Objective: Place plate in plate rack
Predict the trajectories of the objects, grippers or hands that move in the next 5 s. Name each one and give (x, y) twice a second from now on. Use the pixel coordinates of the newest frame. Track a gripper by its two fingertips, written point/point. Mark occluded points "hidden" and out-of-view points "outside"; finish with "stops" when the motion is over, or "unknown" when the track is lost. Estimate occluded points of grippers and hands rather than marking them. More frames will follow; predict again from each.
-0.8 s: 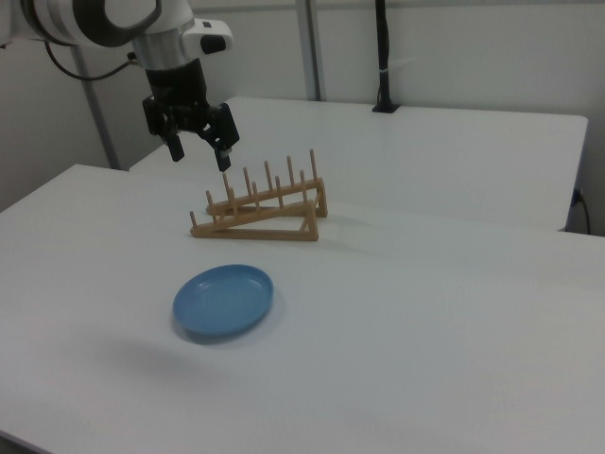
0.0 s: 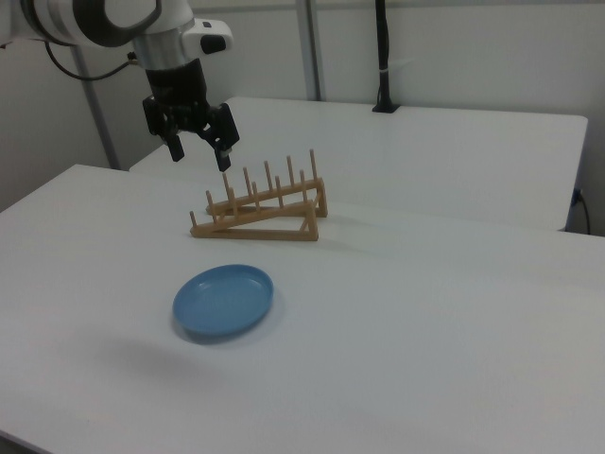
blue plate: (223, 301) (223, 301) (223, 301) (223, 301) (223, 301) (223, 301) (225, 299) (236, 266) (258, 195) (277, 138) (284, 120)
gripper: (225, 168)/(183, 160) (230, 171)/(185, 166) (250, 210)/(197, 213) (272, 268)/(222, 265) (276, 307)/(237, 295) (287, 316)/(251, 301) (276, 322)/(262, 315) (276, 301)/(273, 299) (298, 184)/(295, 184) (301, 113)/(299, 114) (299, 111)/(298, 111)

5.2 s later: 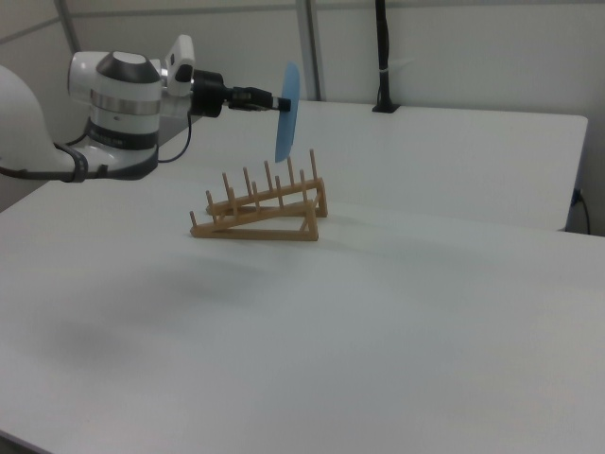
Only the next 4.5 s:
blue plate: (287, 113) (292, 121) (296, 130) (297, 143) (298, 157) (299, 163) stops
gripper: (291, 105)/(290, 106) (289, 118)/(288, 117) (291, 136)/(291, 135) (292, 147)/(292, 147) (291, 155)/(289, 152) (288, 137)/(283, 123) (263, 139)/(258, 120) (229, 160)/(223, 138) (208, 154)/(188, 138) (221, 160)/(181, 153)

